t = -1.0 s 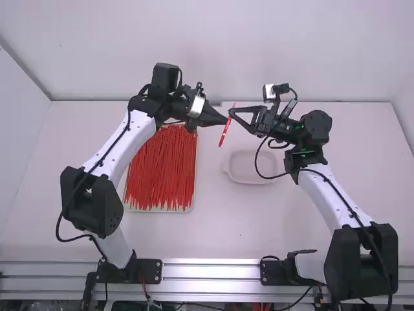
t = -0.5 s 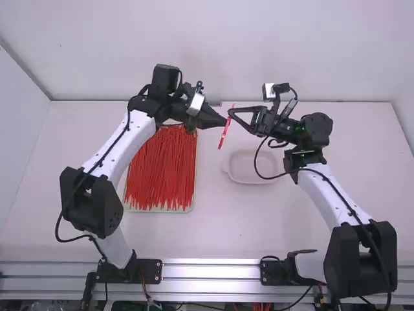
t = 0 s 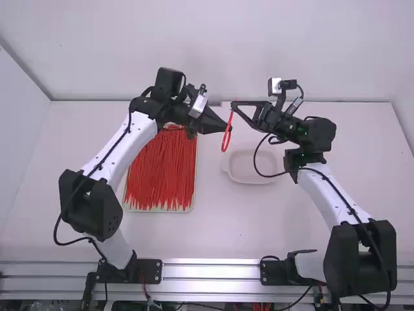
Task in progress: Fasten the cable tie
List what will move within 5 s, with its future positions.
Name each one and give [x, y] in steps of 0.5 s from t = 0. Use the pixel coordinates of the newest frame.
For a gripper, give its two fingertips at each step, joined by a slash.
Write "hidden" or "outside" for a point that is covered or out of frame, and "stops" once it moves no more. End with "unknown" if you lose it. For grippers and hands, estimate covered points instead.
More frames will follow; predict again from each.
red cable tie: [228, 128] [233, 122] [237, 114] [236, 101] [235, 93] [235, 93] [238, 97] [244, 107] [248, 113] hidden hidden
robot's left gripper: [231, 129]/[231, 129] [230, 143]/[230, 143] [229, 147]/[229, 147] [229, 134]/[229, 134] [228, 121]/[228, 121] [228, 122]/[228, 122] [229, 114]/[227, 122] [207, 103]/[210, 115] [196, 136]/[204, 144] [183, 150]/[198, 155] [183, 153]/[198, 158]
robot's right gripper: [233, 104]/[233, 104] [244, 90]/[244, 90] [247, 86]/[244, 83] [240, 96]/[239, 101] [227, 110]/[227, 113] [224, 111]/[224, 111] [223, 112]/[223, 112] [233, 113]/[233, 113] [246, 133]/[246, 133] [252, 143]/[252, 143] [249, 154]/[249, 154]

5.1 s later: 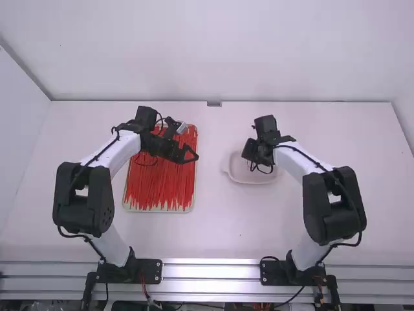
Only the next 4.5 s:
robot's left gripper: [183, 153]/[198, 158] [184, 153]/[198, 158] [184, 152]/[198, 158] [165, 157]/[181, 157] [168, 154]/[184, 157] [161, 156]/[175, 158] [146, 156]/[154, 157] [141, 179]/[141, 179] [142, 194]/[142, 194] [138, 185]/[138, 185]
robot's right gripper: [249, 154]/[249, 154] [247, 154]/[251, 156] [239, 153]/[261, 162] [246, 159]/[270, 168] [246, 152]/[270, 158] [279, 149]/[296, 153] [290, 154]/[299, 154] [291, 178]/[291, 178] [290, 187]/[290, 187] [294, 180]/[294, 180]

